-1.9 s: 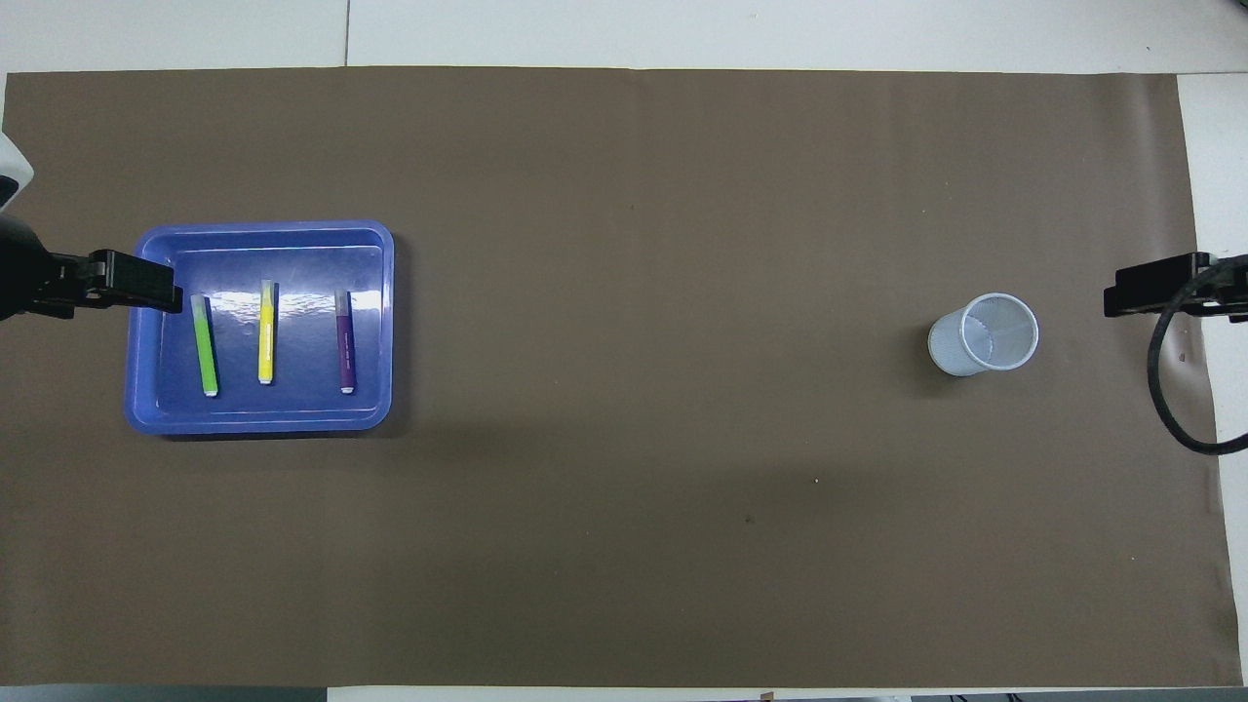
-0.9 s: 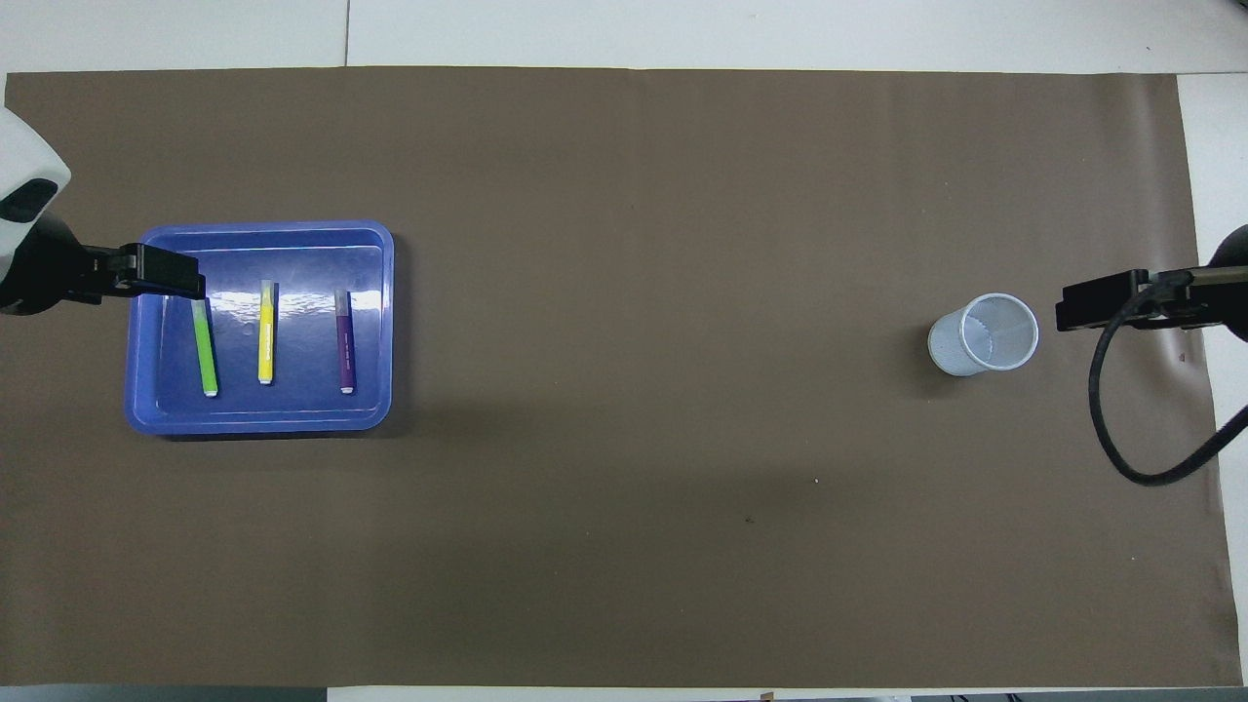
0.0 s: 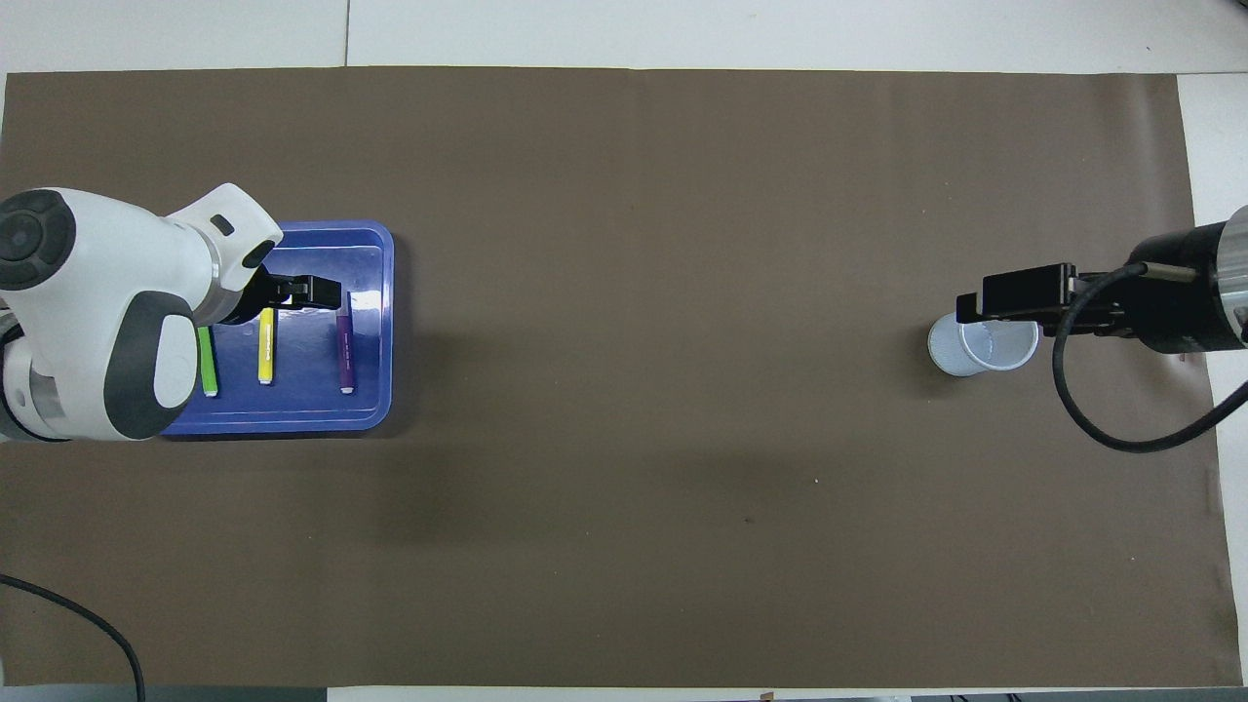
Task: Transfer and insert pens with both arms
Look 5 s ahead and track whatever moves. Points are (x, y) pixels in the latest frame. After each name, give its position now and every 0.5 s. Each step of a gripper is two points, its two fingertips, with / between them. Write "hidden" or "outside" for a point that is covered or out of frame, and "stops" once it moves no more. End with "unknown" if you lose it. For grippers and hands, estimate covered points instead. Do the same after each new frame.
purple pen: (345, 341) (345, 341) (345, 341) (337, 338) (349, 325) (419, 301) (566, 286) (646, 297) (659, 303) (657, 297) (653, 293)
robot's left gripper: (329, 297)/(256, 298) (357, 325)/(293, 324) (359, 327)/(313, 327) (347, 327)/(335, 327) (307, 299)/(294, 303) (411, 276)/(402, 287) (551, 256)/(547, 271) (630, 280)/(627, 296) (639, 285)/(636, 300) (635, 280)/(632, 296) (633, 275)/(629, 291)
robot's right gripper: (1046, 323)/(965, 310) (957, 328)/(893, 305) (857, 325)/(813, 286) (792, 320)/(752, 272) (771, 319)/(733, 269) (741, 323)/(700, 273) (721, 314)/(696, 259) (696, 310)/(674, 267) (685, 312)/(664, 274) (681, 310)/(664, 280) (674, 305)/(668, 294)

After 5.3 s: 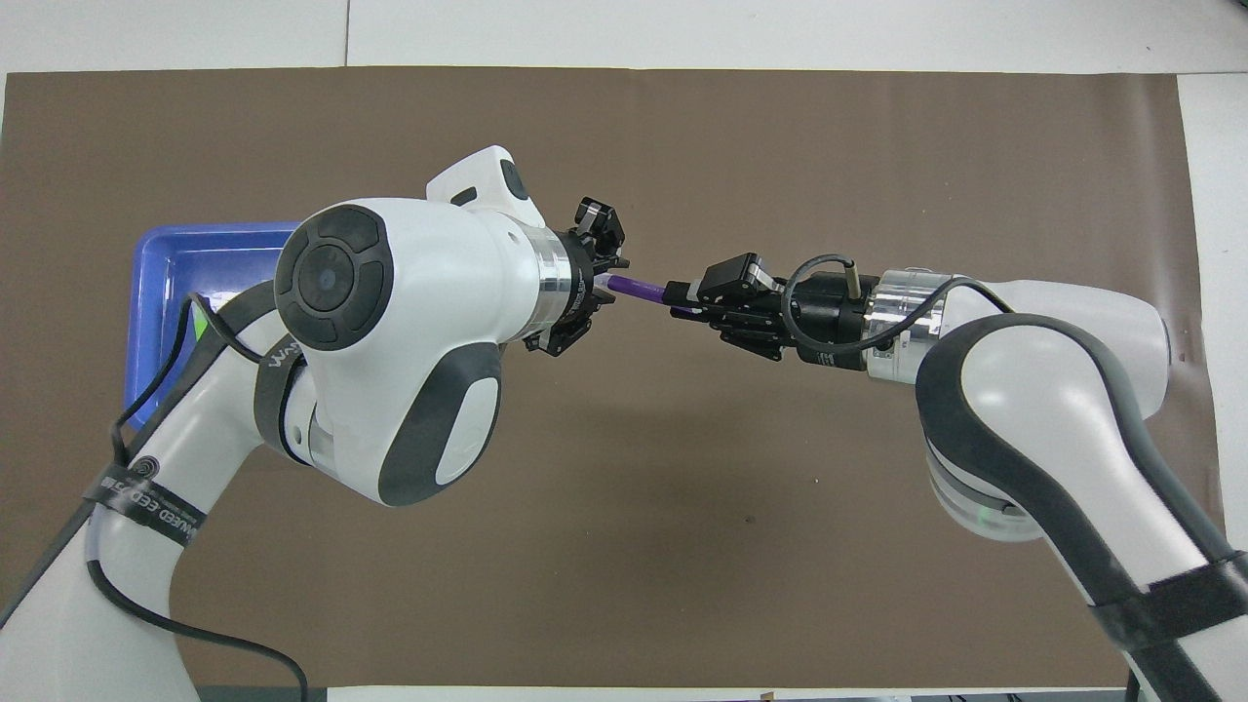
purple pen: (651, 293) (825, 303) (1025, 280) (1035, 298) (1021, 325) (998, 334) (981, 330) (981, 339) (981, 339) hidden hidden
yellow pen: hidden hidden (265, 333) (265, 333) (265, 333) (263, 335) (260, 330) (314, 309) (466, 279) (611, 265) (678, 293)
robot's left gripper: (617, 259)/(605, 290) (519, 208)/(467, 273) (386, 246)/(318, 275) (289, 295)/(219, 297) (290, 312)/(225, 306) (276, 318)/(247, 316) (253, 313)/(241, 315) (296, 277)/(285, 285) (460, 251)/(453, 264) (604, 248)/(600, 263) (652, 277)/(647, 293)
robot's right gripper: (671, 304)/(665, 294) (858, 307)/(849, 302) (1059, 273)/(1044, 278) (1066, 296)/(1051, 303) (1052, 316)/(1037, 323) (1070, 314)/(1014, 340) (1010, 305)/(950, 318) (904, 301)/(867, 261) (811, 300)/(782, 245) (739, 319)/(712, 266) (737, 318)/(711, 264)

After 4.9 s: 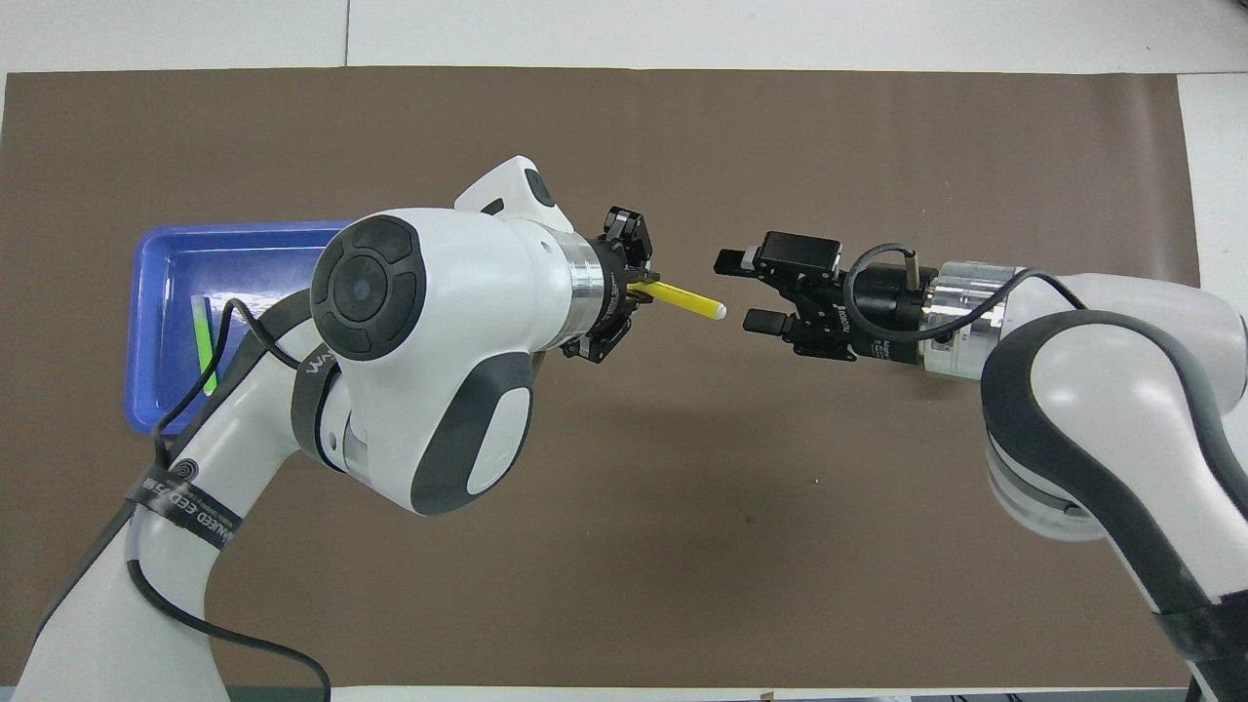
yellow pen: (675, 294) (688, 289) (688, 289) (690, 289) (683, 290) (830, 307) (986, 322) (1028, 335) (1022, 343) stops
robot's left gripper: (648, 274)/(643, 290) (661, 268)/(657, 283) (662, 269)/(658, 285) (661, 267)/(657, 282) (656, 247)/(633, 297) (535, 224)/(481, 286) (340, 257)/(275, 289) (229, 287)/(157, 300) (223, 309)/(157, 318) (227, 325)/(171, 333) (207, 331)/(195, 333)
robot's right gripper: (744, 318)/(717, 264) (726, 320)/(699, 266) (718, 314)/(696, 273) (706, 304)/(700, 293) (707, 302)/(701, 291) (868, 323)/(856, 320) (1087, 312)/(1069, 320) (1084, 330)/(1067, 338) (1085, 326)/(1040, 348) (1014, 312)/(953, 327) (832, 310)/(784, 275)

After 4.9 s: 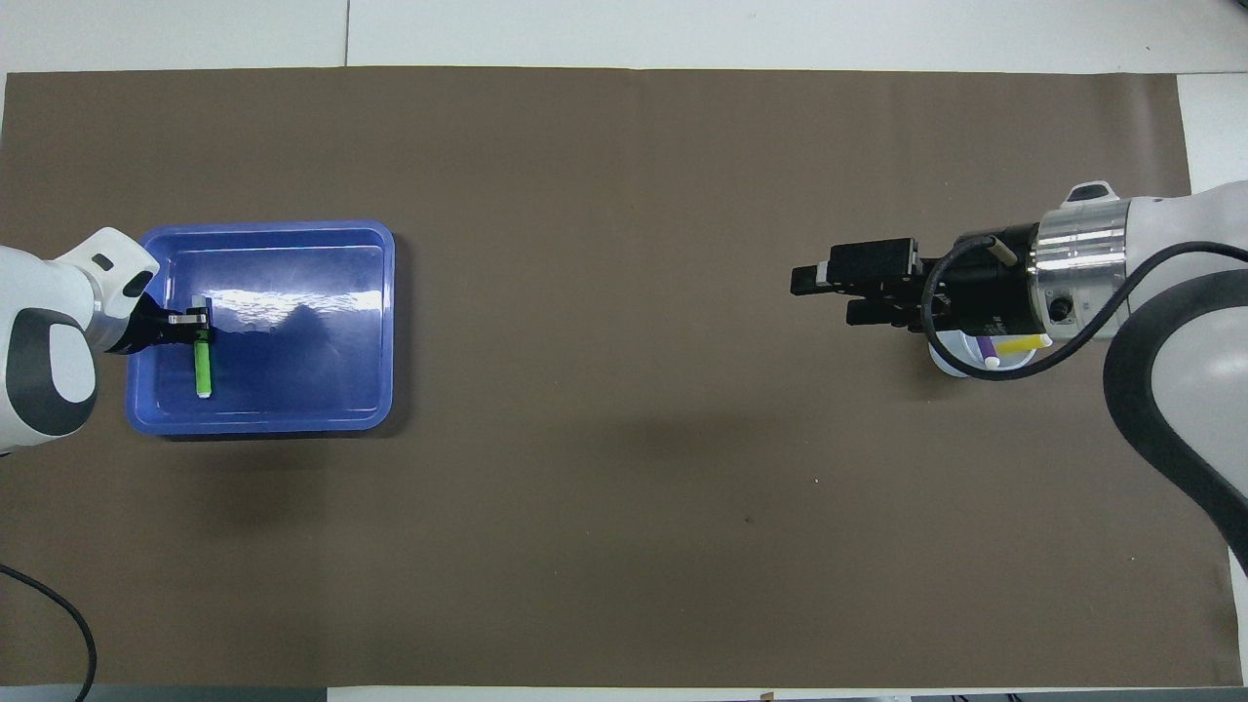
green pen: (203, 349) (225, 332) (382, 313) (532, 295) (630, 299) (649, 310) (651, 310) (651, 310) (804, 307) (963, 305) (1022, 326)
robot's left gripper: (207, 332)/(195, 334) (218, 306)/(205, 311) (374, 288)/(363, 298) (533, 273)/(527, 287) (613, 280)/(608, 295) (628, 291)/(624, 305) (626, 289)/(622, 303) (627, 285)/(618, 308) (557, 249)/(502, 313) (411, 282)/(340, 319) (224, 283)/(139, 301)
robot's right gripper: (843, 311)/(793, 281) (779, 308)/(731, 259) (752, 302)/(716, 244) (704, 325)/(672, 276) (692, 334)/(659, 287) (682, 328)/(657, 296) (673, 322)/(665, 311) (672, 321)/(664, 311) (762, 324)/(751, 320) (1019, 297)/(1003, 304) (1086, 311)/(1069, 321)

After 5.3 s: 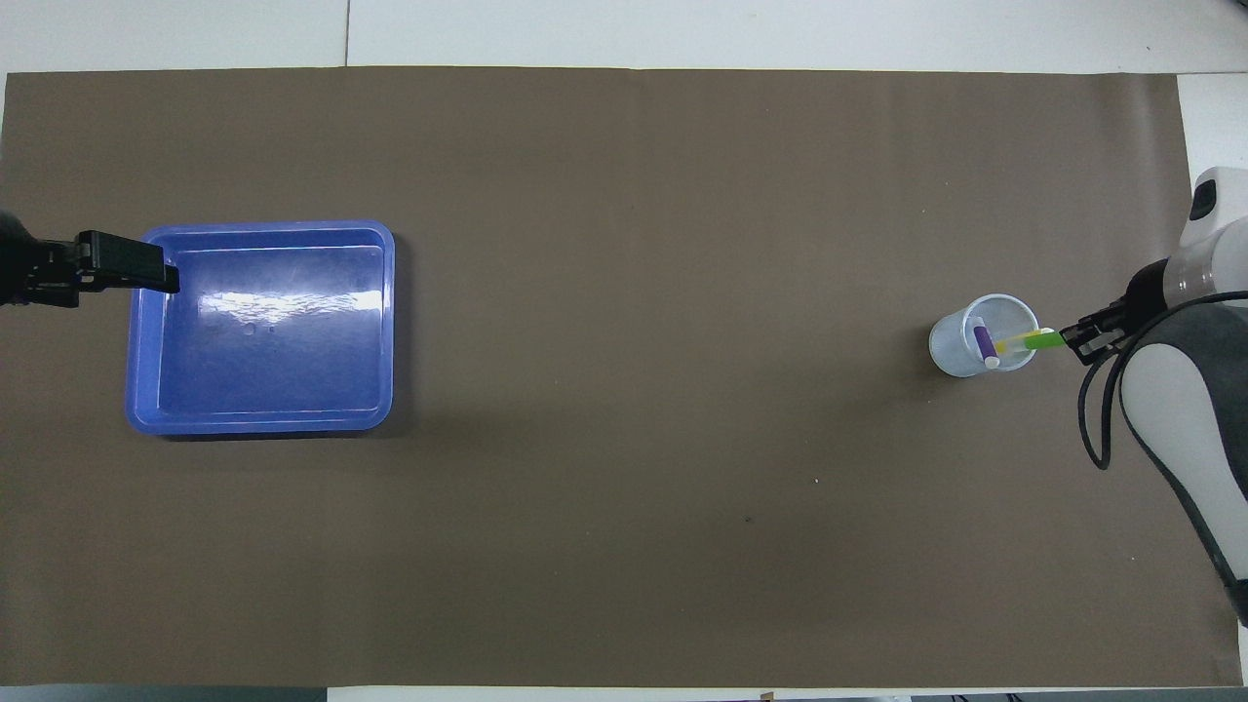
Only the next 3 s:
green pen: (1039, 341) (1021, 347) (1003, 352) stops
robot's left gripper: (170, 279)/(74, 293) (123, 292)/(16, 298) (116, 317)/(10, 317) stops
robot's right gripper: (1085, 328)/(1069, 338) (1103, 313)/(1055, 339) (1239, 300)/(1133, 333) outside/(1161, 329) stops

